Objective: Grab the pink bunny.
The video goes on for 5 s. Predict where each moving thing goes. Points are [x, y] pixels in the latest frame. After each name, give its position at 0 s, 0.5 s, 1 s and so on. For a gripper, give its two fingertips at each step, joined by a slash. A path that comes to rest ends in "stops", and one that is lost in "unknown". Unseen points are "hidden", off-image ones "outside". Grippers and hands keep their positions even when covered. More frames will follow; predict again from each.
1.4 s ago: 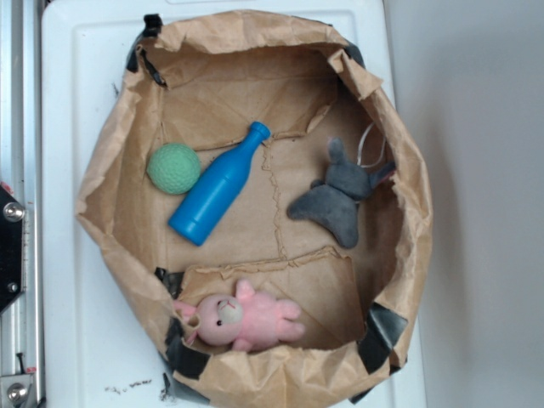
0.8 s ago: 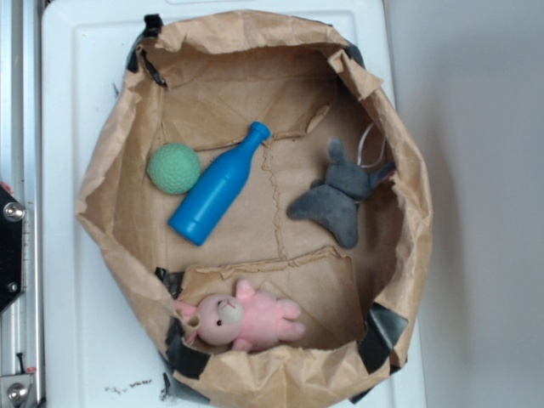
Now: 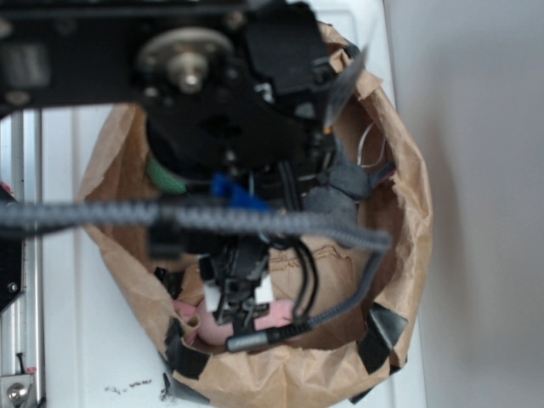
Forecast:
pink plush bunny: [244, 320] [244, 320] [244, 320] [244, 320] [235, 321] [239, 333] [237, 333] [241, 330] [250, 325] [251, 314] [235, 269]
black robot gripper: [239, 296]/[231, 166] [237, 297]/[234, 166] [224, 296]/[226, 166] [234, 301]/[236, 177] [236, 340]/[250, 221] [217, 353]/[244, 232] [205, 351]/[230, 229] [223, 359]/[241, 247] [237, 364]/[244, 277] [239, 350]/[244, 274] [226, 308]/[224, 226]

